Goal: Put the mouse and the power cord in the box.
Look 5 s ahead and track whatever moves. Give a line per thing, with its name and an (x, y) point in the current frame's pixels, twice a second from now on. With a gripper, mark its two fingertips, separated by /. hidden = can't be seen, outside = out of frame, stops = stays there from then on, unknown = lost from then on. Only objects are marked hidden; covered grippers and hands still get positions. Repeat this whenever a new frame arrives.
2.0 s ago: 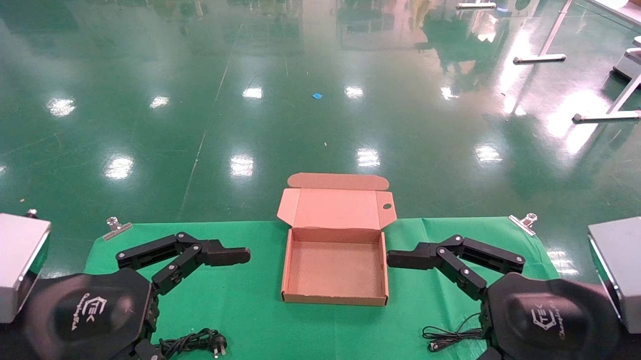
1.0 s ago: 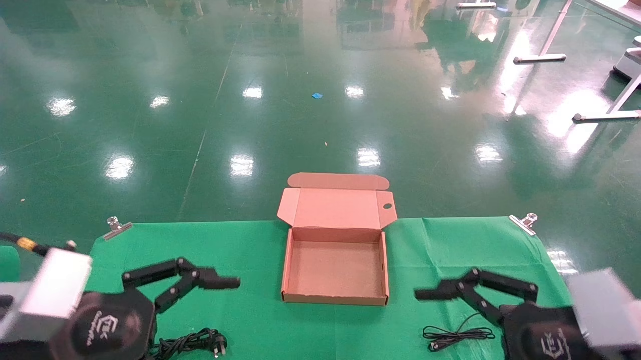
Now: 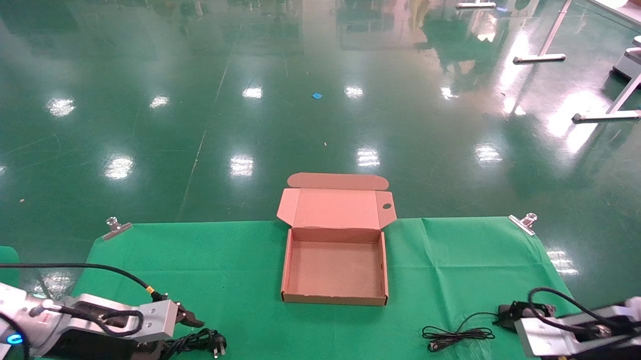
black wired mouse: (519, 318) hidden hidden hidden hidden hidden hidden hidden (320, 224) (316, 259) (324, 260)
bundled black power cord: (182, 346) (182, 346) (182, 346) (182, 346) (182, 346) (181, 345) (192, 312) (222, 230) (231, 148) (231, 181) (275, 210)
robot's left gripper: outside/(199, 323) (175, 354)/(182, 312) outside/(178, 322) outside/(174, 325) outside/(175, 328) (171, 356)/(176, 336) (181, 354)/(183, 344) (220, 285)/(218, 278) (231, 179)/(227, 173) (231, 197)/(228, 190) (265, 216)/(263, 208)
robot's right gripper: outside/(497, 332) (498, 350)/(482, 308) (486, 352)/(471, 311) (488, 355)/(474, 314) (485, 351)/(474, 318) (480, 342)/(474, 326) (482, 331)/(481, 326) (468, 253)/(468, 250) (359, 219)/(359, 217) (355, 258)/(356, 256) (360, 250)/(361, 247)

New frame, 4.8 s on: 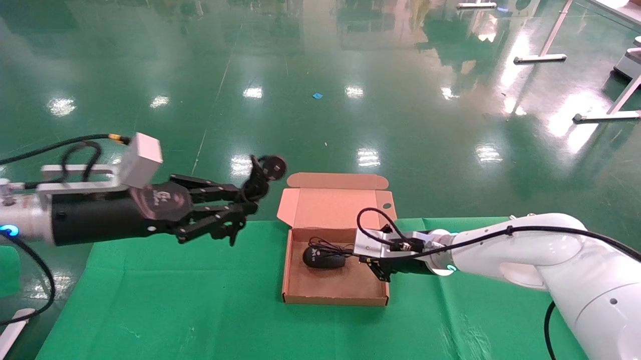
bundled black power cord: (251, 197) (311, 231) (340, 257) (336, 273) (331, 282) stops
robot's left gripper: (250, 209)/(247, 201) (298, 234)/(298, 225) (328, 262)/(328, 254) (335, 269)/(335, 261) (335, 274)/(332, 258) (327, 278)/(316, 246) (302, 285)/(289, 237) (259, 326)/(254, 251) outside/(234, 274) outside/(238, 269) (237, 359)/(239, 267)
robot's right gripper: (358, 256)/(359, 254) (383, 231)/(384, 222) (465, 216)/(466, 190) (478, 224)/(478, 185) (448, 230)/(454, 187) (418, 242)/(428, 196) (399, 271)/(410, 216) (393, 343)/(396, 262) outside/(390, 296) outside/(393, 289) outside/(393, 287)

